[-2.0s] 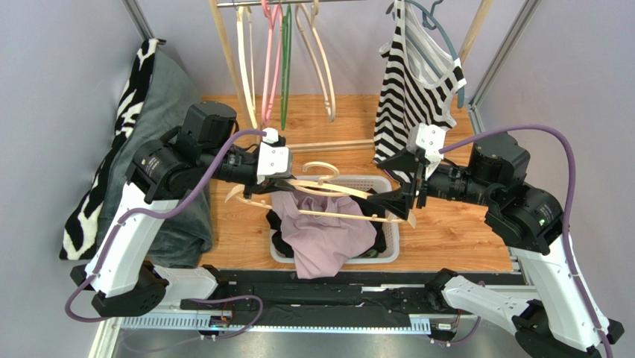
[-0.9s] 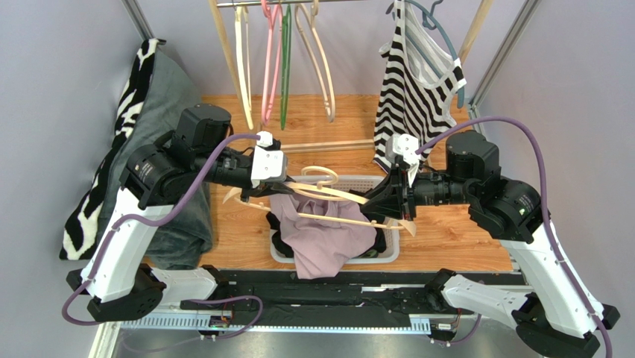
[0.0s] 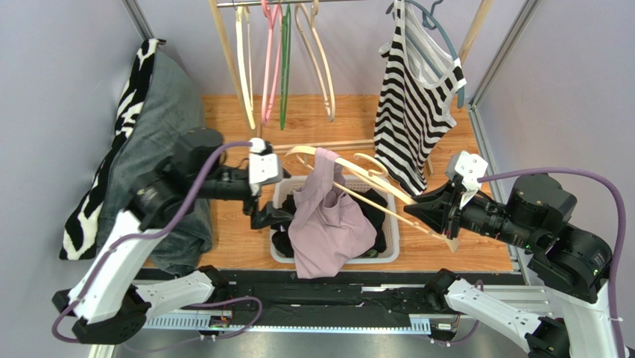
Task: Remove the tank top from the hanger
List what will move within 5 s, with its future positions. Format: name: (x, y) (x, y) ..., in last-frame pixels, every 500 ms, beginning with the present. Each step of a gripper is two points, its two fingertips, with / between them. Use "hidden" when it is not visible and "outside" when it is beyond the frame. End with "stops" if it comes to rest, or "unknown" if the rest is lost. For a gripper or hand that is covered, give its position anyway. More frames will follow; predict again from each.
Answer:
cream plastic hanger: (369, 190) (375, 188) (384, 192) (419, 199) (435, 181) (426, 145) (407, 115) (395, 87) (385, 61) (368, 59) (375, 50)
pink tank top: (329, 222) (330, 220) (330, 219) (326, 211) (322, 218) (327, 238) (327, 243) (330, 240) (334, 234) (321, 239) (319, 239)
white laundry basket: (334, 219) (334, 219) (334, 219) (334, 219) (334, 219) (334, 219) (334, 219) (334, 216) (334, 212) (322, 213) (319, 214)
robot's left gripper: (291, 177)/(294, 215) (310, 191)/(313, 214) (318, 200)/(318, 200) (299, 148)/(299, 148) (326, 181)/(326, 181) (327, 191)/(327, 191) (327, 229)/(327, 229) (326, 235)/(326, 235) (330, 223)/(329, 241) (317, 218)/(316, 246) (313, 223)/(309, 252)
robot's right gripper: (404, 205)/(406, 202) (410, 205)/(411, 201) (418, 207)/(420, 204) (451, 229)/(453, 226) (480, 212)/(483, 209) (450, 163)/(453, 161) (427, 129)/(431, 128) (389, 94)/(393, 92) (392, 66)/(395, 65) (377, 62)/(380, 61) (389, 46)/(392, 47)

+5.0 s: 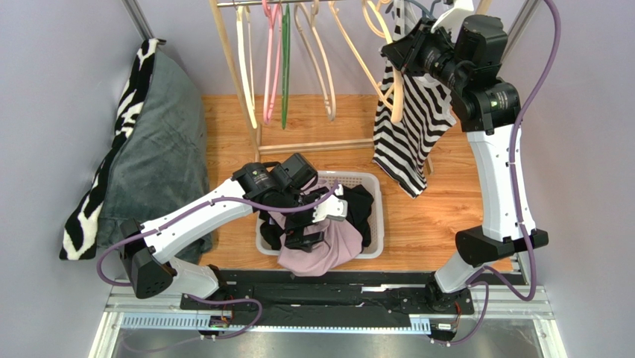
cream plastic hanger: (375, 50) (368, 52) (363, 54) stops
pink tank top: (319, 239) (319, 239) (319, 239) (319, 239) (319, 239) (317, 239) (313, 237) (312, 235) (310, 233) (308, 230) (303, 229)
robot's left gripper: (314, 222)/(310, 251) (311, 225)/(307, 254) (314, 219)/(309, 249) (313, 216)/(310, 247) (313, 214)/(310, 245) (315, 206)/(314, 237) (311, 190)/(318, 217) (313, 197)/(320, 223) (314, 198)/(320, 224) (314, 200)/(320, 226) (308, 197)/(314, 225)
robot's right gripper: (387, 48)/(390, 48) (385, 43)/(388, 44) (372, 53)/(375, 53) (360, 53)/(364, 53) (346, 71)/(382, 62) (381, 155)/(412, 131) (346, 255)/(359, 218) (311, 264)/(322, 230) (305, 267)/(314, 240) (319, 240)/(320, 240) (336, 224)/(336, 223)

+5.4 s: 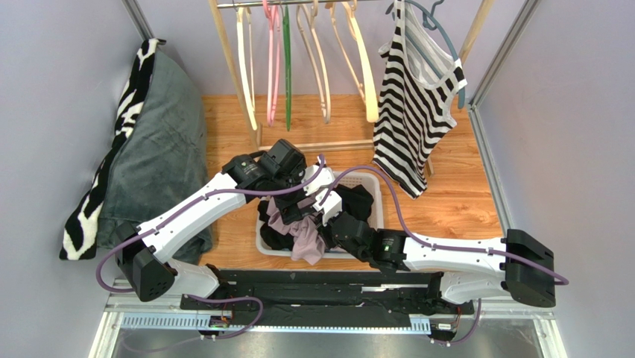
cream plastic hanger: (358, 58) (356, 58) (346, 59) (344, 59) (347, 59) (356, 58) (360, 58) (359, 58) (350, 59) (352, 59) (358, 58)
pink tank top: (300, 228) (323, 217) (336, 211) (332, 212) (327, 214) (324, 215) stops
robot's left gripper: (293, 193)/(301, 220) (294, 180)/(301, 213) (294, 178)/(300, 212) (292, 177)/(298, 212) (287, 175)/(295, 211) (286, 174)/(294, 210) (282, 170)/(292, 205) (266, 141)/(281, 180) (258, 125)/(280, 159) (249, 122)/(273, 155) (250, 125)/(274, 157)
robot's right gripper: (318, 224)/(318, 224) (341, 231)/(341, 231) (348, 232)/(364, 229) (348, 200)/(381, 191) (336, 211)/(336, 211) (329, 231)/(343, 224) (307, 189)/(335, 168) (411, 106)/(454, 99) (425, 40)/(466, 44) (453, 45)/(496, 55) (430, 57)/(461, 61)

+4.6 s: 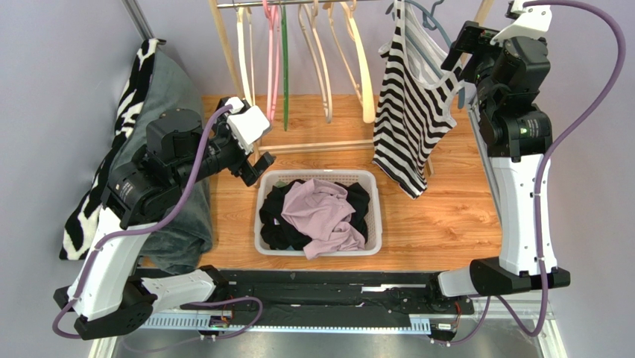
black and white striped tank top: (414, 103) (411, 103) (409, 103) (407, 102) (404, 100) (399, 92) (404, 114) (414, 152) (417, 142) (359, 130) (335, 128)
blue plastic hanger: (432, 48) (430, 48) (428, 47) (426, 47) (426, 43) (422, 38) (428, 65) (441, 110) (442, 114) (388, 84) (362, 76)
robot's left gripper: (250, 123)/(274, 156) (250, 126)/(273, 158) (244, 129)/(268, 160) (244, 130)/(268, 161) (244, 130)/(268, 161) (240, 134)/(265, 165) (238, 136)/(263, 167) (238, 138)/(263, 169) (236, 140)/(260, 172) stops
robot's right gripper: (453, 45)/(495, 54) (430, 63)/(450, 65) (419, 58)/(432, 59) (426, 44)/(435, 46) (423, 45)/(425, 45) (423, 35)/(426, 35) (403, 74)/(405, 74) (439, 124)/(441, 124) (473, 156)/(475, 153) (423, 113)/(424, 110) (390, 100)/(391, 97)

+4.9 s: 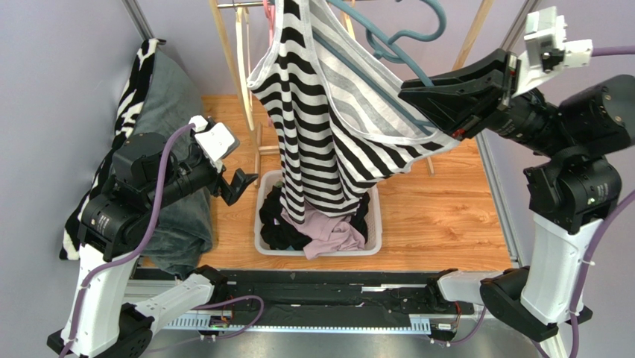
black and white striped tank top: (335, 111) (332, 182) (333, 188) (334, 193) (335, 198) (335, 197) (335, 193) (327, 194) (321, 201) stops
blue plastic hanger: (369, 52) (340, 152) (339, 163) (338, 173) (338, 181) (338, 178) (336, 171) (333, 173) (327, 188) (328, 195) (333, 197)
robot's left gripper: (233, 143)/(258, 174) (233, 145)/(258, 175) (255, 169)/(275, 193) (256, 177)/(273, 205) (272, 181)/(286, 204) (284, 170)/(295, 186) (291, 159)/(291, 159) (268, 142)/(268, 142) (255, 154)/(255, 154) (253, 156)/(253, 156) (252, 162)/(252, 162)
robot's right gripper: (403, 87)/(404, 84) (362, 165)/(363, 162) (373, 197)/(374, 194) (372, 208)/(372, 205) (365, 198)/(365, 196) (363, 202)/(364, 200) (359, 196)/(359, 193) (366, 184)/(366, 181) (367, 211)/(367, 208) (384, 232)/(384, 228) (395, 229)/(395, 226)

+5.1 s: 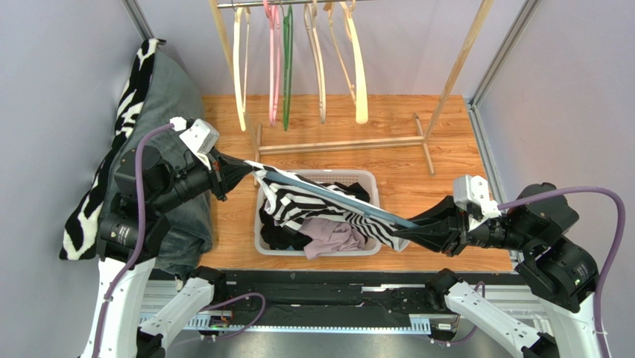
black and white striped tank top: (323, 205) (329, 211) (337, 217) (338, 214) (340, 216) (338, 220) (335, 220) (330, 219) stops
blue plastic hanger: (334, 198) (333, 195) (327, 177) (320, 143) (312, 179) (303, 209) (296, 204) (289, 203) (283, 199) (275, 193) (272, 193)
robot's left gripper: (253, 163)/(253, 163) (257, 173)/(257, 173) (233, 176)/(254, 208) (210, 154)/(235, 197) (210, 181)/(232, 231) (249, 174)/(255, 220) (256, 189)/(257, 231) (262, 199)/(262, 223) (264, 198)/(264, 199) (259, 190)/(259, 192) (258, 192)/(259, 194)
robot's right gripper: (394, 232)/(394, 228) (385, 222)/(385, 218) (367, 200)/(367, 197) (362, 173)/(362, 170) (348, 197)/(348, 195) (340, 220)/(339, 218) (325, 216)/(325, 214) (312, 211)/(312, 209) (309, 209)/(309, 203) (327, 200)/(332, 159) (360, 205)/(378, 170)

